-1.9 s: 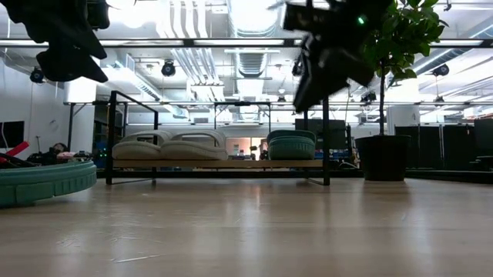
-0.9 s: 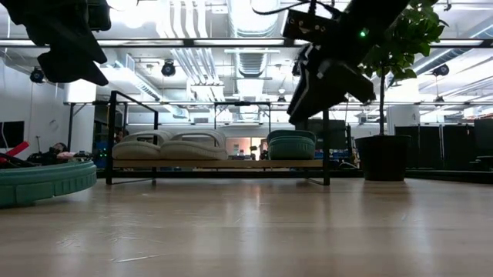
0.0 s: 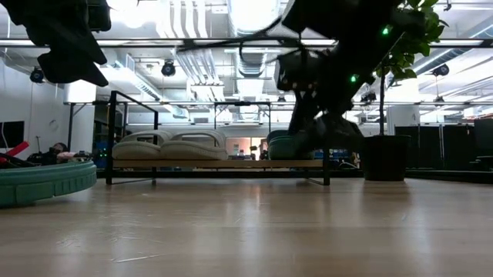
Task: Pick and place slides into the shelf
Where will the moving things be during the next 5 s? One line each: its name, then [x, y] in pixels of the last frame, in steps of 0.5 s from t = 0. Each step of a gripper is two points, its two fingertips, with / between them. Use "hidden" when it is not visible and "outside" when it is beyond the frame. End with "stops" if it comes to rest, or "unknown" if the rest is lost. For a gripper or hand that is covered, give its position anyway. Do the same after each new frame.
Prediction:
green slide sandal: [291, 145] [292, 145] [293, 144] [295, 140] [299, 140] [301, 143] stops
robot's left gripper: [107, 79]/[106, 60] [108, 80]/[106, 62] [108, 80]/[106, 62] [108, 80]/[106, 62] [107, 80]/[106, 62] [107, 81]/[105, 63] [107, 82]/[105, 64] [106, 82]/[105, 64] [86, 79]/[79, 55] outside outside
robot's right gripper: [293, 153]/[289, 134] [292, 157]/[291, 141] [294, 152]/[293, 147] [296, 129]/[296, 125] [304, 138]/[304, 134] [313, 153]/[309, 143] [322, 145]/[318, 138] [317, 129]/[312, 123] [279, 97]/[276, 99] [269, 93]/[267, 94] [270, 96]/[267, 96]

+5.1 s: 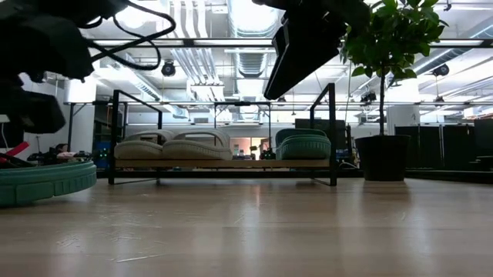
green slide sandal: [39, 184] [33, 184] [27, 183] [56, 138] [107, 64] [149, 5] hidden hidden hidden hidden hidden
robot's left gripper: outside outside outside outside [29, 38]/[29, 37] outside outside outside outside outside outside
robot's right gripper: [270, 96]/[267, 97] [274, 102]/[270, 102] [275, 103]/[272, 103] [276, 100]/[273, 100] [282, 51]/[280, 54] outside outside outside outside outside outside

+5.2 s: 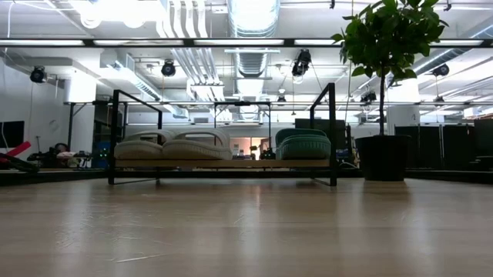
green slide sandal: hidden hidden hidden hidden hidden hidden hidden hidden hidden [240, 6] [246, 20]
robot's left gripper: outside outside outside outside outside outside outside outside outside [211, 14]/[214, 15] [219, 25]/[222, 25]

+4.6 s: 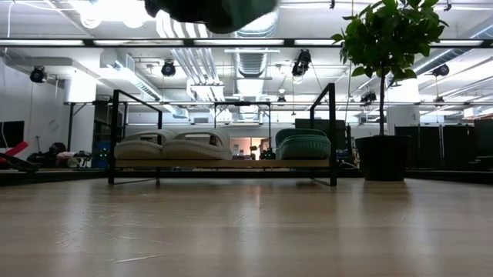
green slide sandal: [240, 6] [248, 23] [248, 52] [238, 93] [238, 108] [242, 110] [241, 115] [238, 121] [241, 132] [245, 137] [246, 136]
robot's left gripper: [218, 15]/[221, 16] [220, 25]/[223, 24] [221, 59]/[224, 61] [208, 91]/[211, 94] [203, 105]/[205, 107] [219, 104]/[222, 105] [224, 111]/[228, 113] [221, 123]/[225, 124] [224, 132]/[230, 135] [240, 140]/[246, 142] [234, 140]/[238, 141]

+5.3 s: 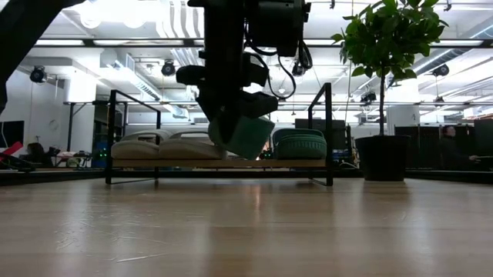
robot's left gripper: [222, 134]/[225, 135] [213, 132]/[225, 141] [212, 133]/[228, 143] [216, 103]/[230, 105] outside outside outside outside outside stops
robot's right gripper: outside outside outside outside outside [302, 7]/[300, 3] [257, 53]/[260, 47] [234, 90]/[237, 82] [245, 112]/[245, 102] [250, 117]/[250, 108] [251, 121]/[251, 114]

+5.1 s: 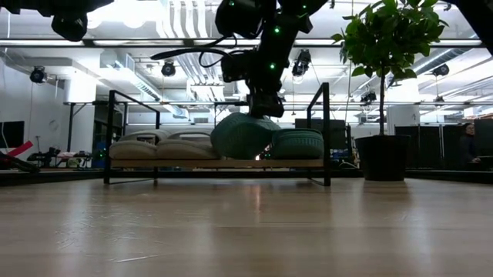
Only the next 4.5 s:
green slide sandal: [245, 135] [246, 134] [241, 121] [231, 109] [236, 116] [242, 121] [239, 120] [236, 120] [241, 135] [243, 144]
robot's right gripper: [252, 121]/[251, 115] [253, 118]/[253, 118] [251, 107]/[251, 106] [239, 93]/[239, 93] [244, 103]/[244, 103] [244, 99]/[244, 98] [247, 108]/[247, 108] [246, 110]/[246, 109] [249, 119]/[252, 114] [248, 102]/[253, 98]

